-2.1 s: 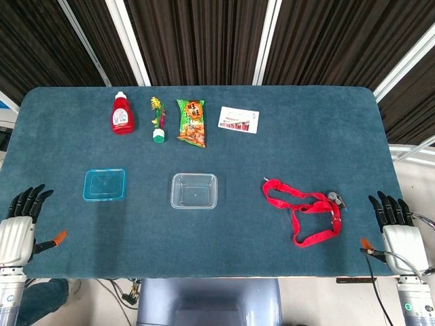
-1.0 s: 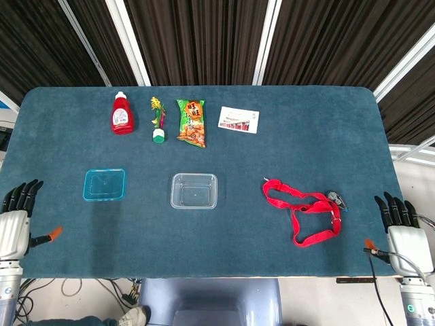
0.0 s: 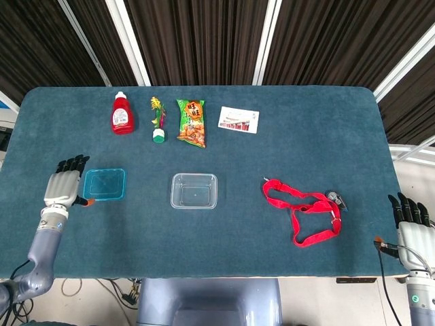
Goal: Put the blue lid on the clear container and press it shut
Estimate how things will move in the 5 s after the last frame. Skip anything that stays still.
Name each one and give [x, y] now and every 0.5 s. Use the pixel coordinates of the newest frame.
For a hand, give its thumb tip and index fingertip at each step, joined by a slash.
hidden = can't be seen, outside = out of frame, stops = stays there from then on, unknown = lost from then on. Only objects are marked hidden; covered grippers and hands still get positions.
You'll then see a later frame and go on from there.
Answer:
blue plastic lid: [105, 185] [105, 185] [105, 185] [105, 185] [105, 184] [107, 184] [107, 184] [108, 183] [108, 180] [127, 177] [161, 175]
left robot hand: [94, 200]/[89, 157] [103, 203]/[105, 162] [106, 202]/[109, 163] [106, 203]/[112, 165] [107, 202]/[113, 163] [109, 202]/[114, 163] [111, 202]/[116, 163] [111, 201]/[116, 162] [111, 198]/[114, 158] [129, 196]/[136, 154] [160, 195]/[170, 153]
right robot hand: [376, 236]/[389, 195] [378, 237]/[390, 196] [379, 237]/[391, 196] [379, 237]/[391, 196] [378, 237]/[391, 196] [377, 238]/[389, 197] [377, 238]/[389, 197] [378, 238]/[390, 198] [378, 238]/[392, 197] [379, 237]/[395, 196] [383, 236]/[400, 196]

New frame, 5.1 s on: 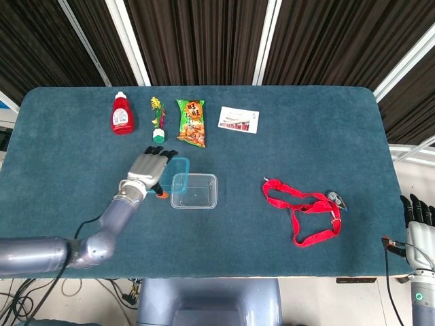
blue plastic lid: [168, 175] [192, 184] [197, 188] [198, 190] [197, 191] stops
left robot hand: [167, 195]/[177, 153] [192, 203]/[202, 162] [197, 207]/[207, 166] [199, 209]/[209, 168] [198, 209]/[207, 169] [195, 209]/[204, 169] [193, 210]/[202, 169] [193, 210]/[201, 170] [195, 210]/[202, 170] stops
right robot hand: [384, 236]/[401, 196] [387, 236]/[406, 195] [389, 235]/[408, 195] [390, 235]/[410, 194] [391, 234]/[411, 194] [390, 234]/[411, 194] [391, 234]/[412, 194] stops

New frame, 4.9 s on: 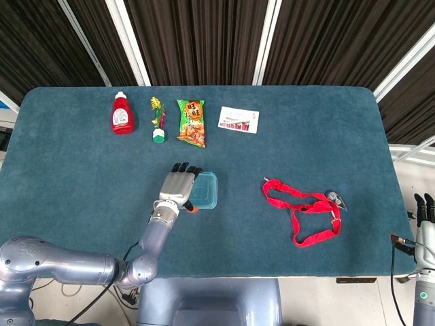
left robot hand: [197, 209]/[203, 170] [198, 211]/[203, 171] [198, 211]/[204, 171] [199, 211]/[204, 172] [200, 212]/[205, 173] [198, 212]/[205, 172] [196, 211]/[206, 171] [195, 207]/[206, 172] [197, 198]/[207, 178] [203, 182]/[205, 179] [208, 182]/[209, 180]
right robot hand: [393, 233]/[415, 194] [393, 233]/[417, 195] [394, 234]/[418, 195] [394, 234]/[419, 195] [395, 234]/[420, 195] [396, 234]/[420, 195] [396, 234]/[422, 195] [398, 234]/[425, 195] stops

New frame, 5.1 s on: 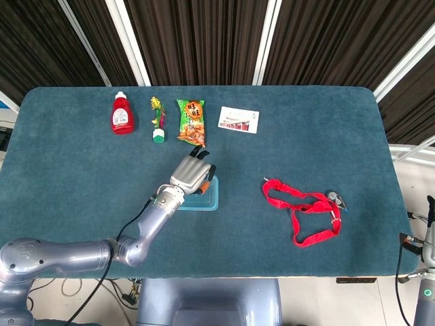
left robot hand: [209, 182]/[210, 181] [212, 185]/[213, 184] [214, 187]/[215, 186] [216, 189]/[216, 187] [216, 189]/[216, 187] [215, 187]/[215, 186] [214, 187]/[213, 186] [214, 186]/[214, 184] [212, 194]/[213, 193] [211, 205]/[212, 204] [214, 204]/[215, 203]

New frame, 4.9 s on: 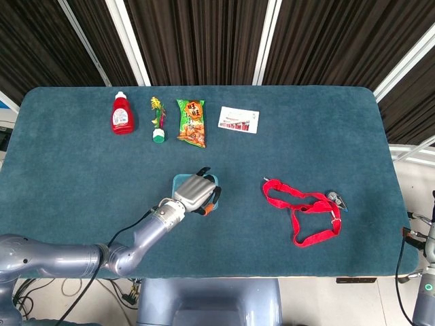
left robot hand: [213, 204]/[214, 203] [217, 204]/[219, 202] [217, 205]/[218, 203] [215, 207]/[216, 205] [212, 209]/[213, 207] [214, 213]/[215, 211] [214, 213]/[215, 211] [214, 214]/[215, 212] [213, 213]/[215, 211] stops

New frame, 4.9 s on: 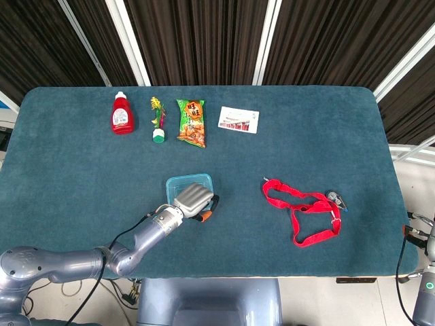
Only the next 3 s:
left robot hand: [211, 211]/[212, 209] [209, 210]/[210, 208] [207, 208]/[209, 206] [208, 201]/[209, 199] [181, 192]/[187, 178] [115, 200]/[120, 166] [74, 221]/[71, 185]
right robot hand: [404, 226]/[434, 191] [404, 226]/[434, 191] [403, 226]/[434, 191] [402, 226]/[434, 190] [396, 227]/[425, 190] [385, 233]/[406, 191] [380, 236]/[398, 194]

